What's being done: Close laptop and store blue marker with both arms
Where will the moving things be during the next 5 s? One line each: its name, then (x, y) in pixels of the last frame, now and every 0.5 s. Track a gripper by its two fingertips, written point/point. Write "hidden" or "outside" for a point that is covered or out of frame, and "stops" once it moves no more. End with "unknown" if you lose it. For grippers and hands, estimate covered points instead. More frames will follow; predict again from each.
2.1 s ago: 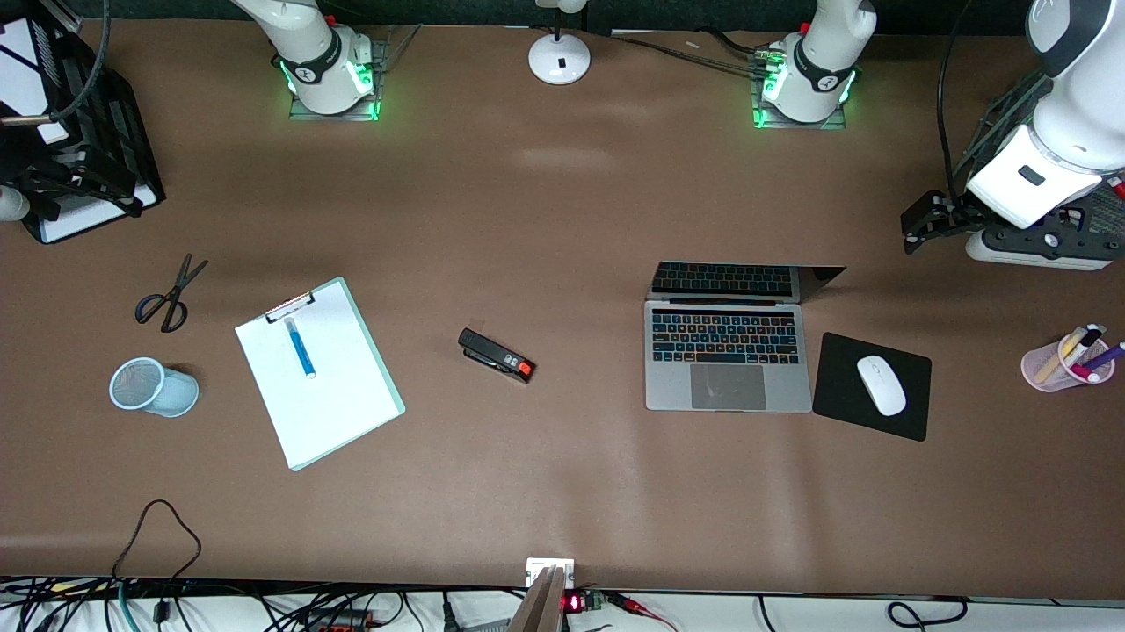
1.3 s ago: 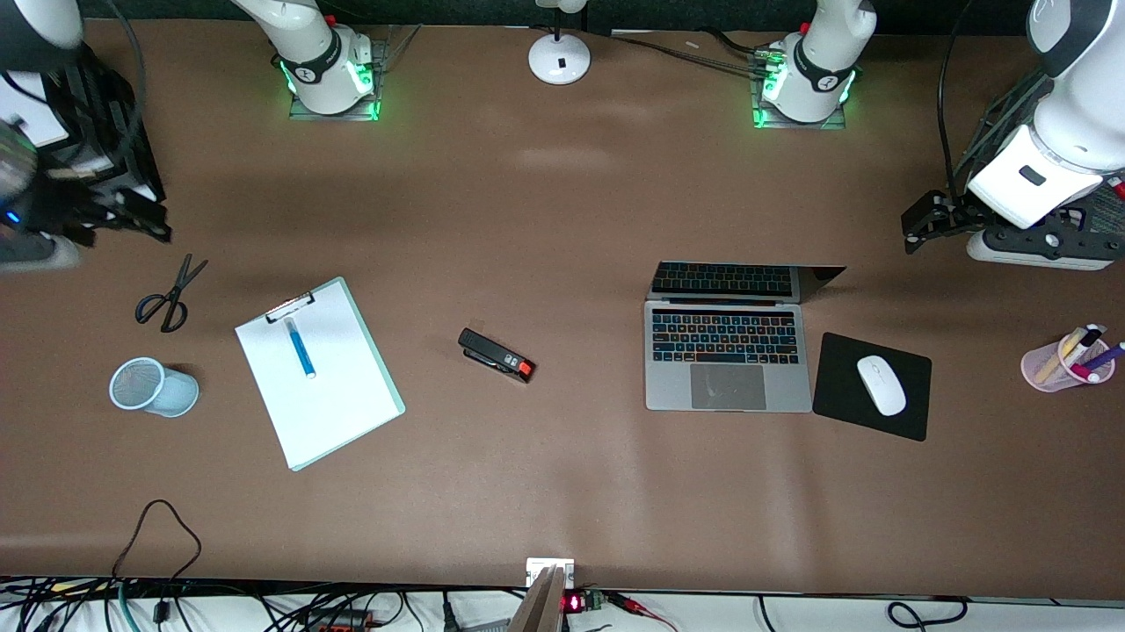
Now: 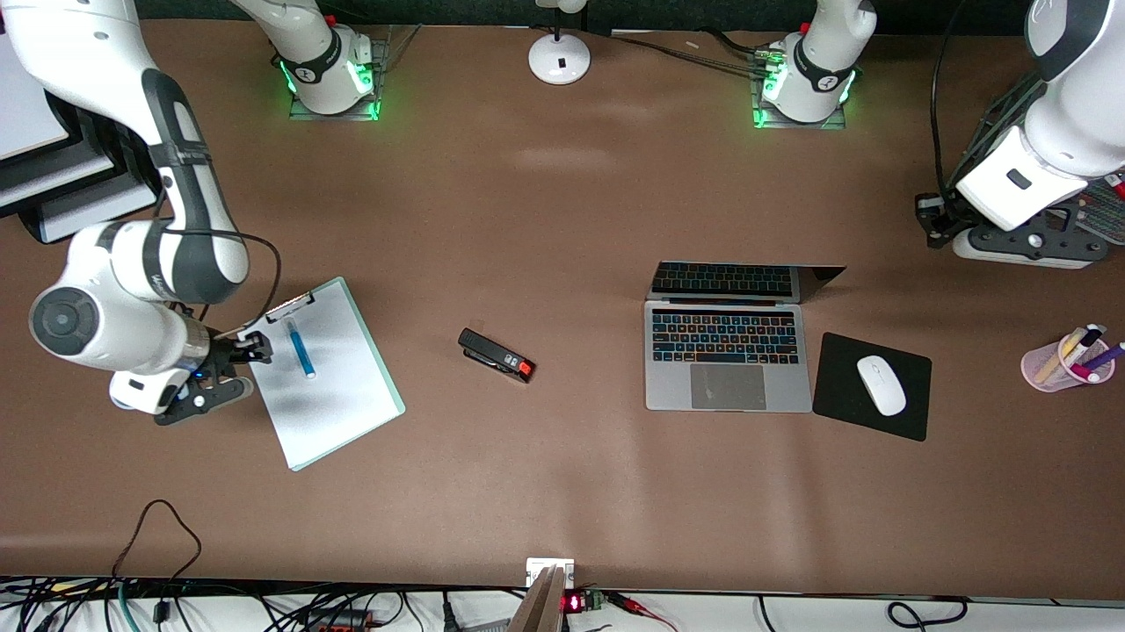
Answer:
blue marker: (301, 348) (301, 348) (301, 348) (301, 348) (301, 348) (301, 348) (301, 348) hidden hidden (115, 368) (113, 374)
robot's left gripper: (929, 242)/(933, 243) (905, 242)/(907, 242) (845, 216)/(846, 216) (793, 206)/(795, 206) (777, 204)/(779, 204) (763, 220)/(765, 221) (741, 268)/(742, 268) (744, 301)/(745, 301) (742, 349)/(742, 349) (744, 385)/(744, 385) (734, 392)/(735, 393)
robot's right gripper: (235, 375)/(267, 362) (267, 382)/(295, 368) (288, 386)/(307, 374) (296, 383)/(315, 371) (300, 381)/(317, 370) (304, 379)/(317, 371) (305, 381)/(313, 376) (267, 399)/(276, 393) (192, 377)/(199, 368) (120, 374)/(126, 363) (124, 385)/(130, 375)

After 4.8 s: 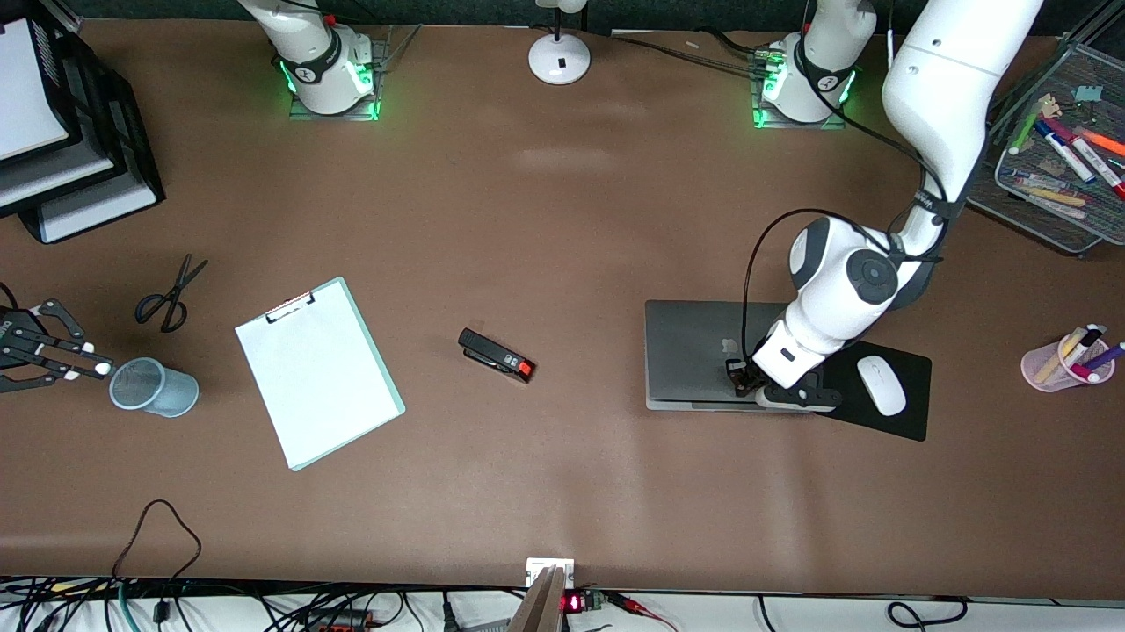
blue marker: (104, 370) (123, 377) (145, 381) (155, 381) stops
robot's left gripper: (739, 392)/(740, 392) (731, 390)/(731, 390) (732, 394)/(732, 394) (758, 384)/(759, 384) (803, 353)/(804, 353) (842, 314)/(846, 314) (851, 270)/(899, 279) (858, 259)/(930, 274) (918, 224)/(990, 234) (929, 228)/(1001, 235) (929, 226)/(1001, 234)
robot's right gripper: (112, 379)/(119, 369) (135, 388)/(140, 378) (134, 391)/(143, 374) (110, 400)/(136, 349) (121, 388)/(147, 338) (119, 358)/(162, 318) (123, 304)/(177, 278) (92, 247)/(157, 231) (81, 200)/(150, 197) (95, 179)/(163, 180) (80, 180)/(151, 182)

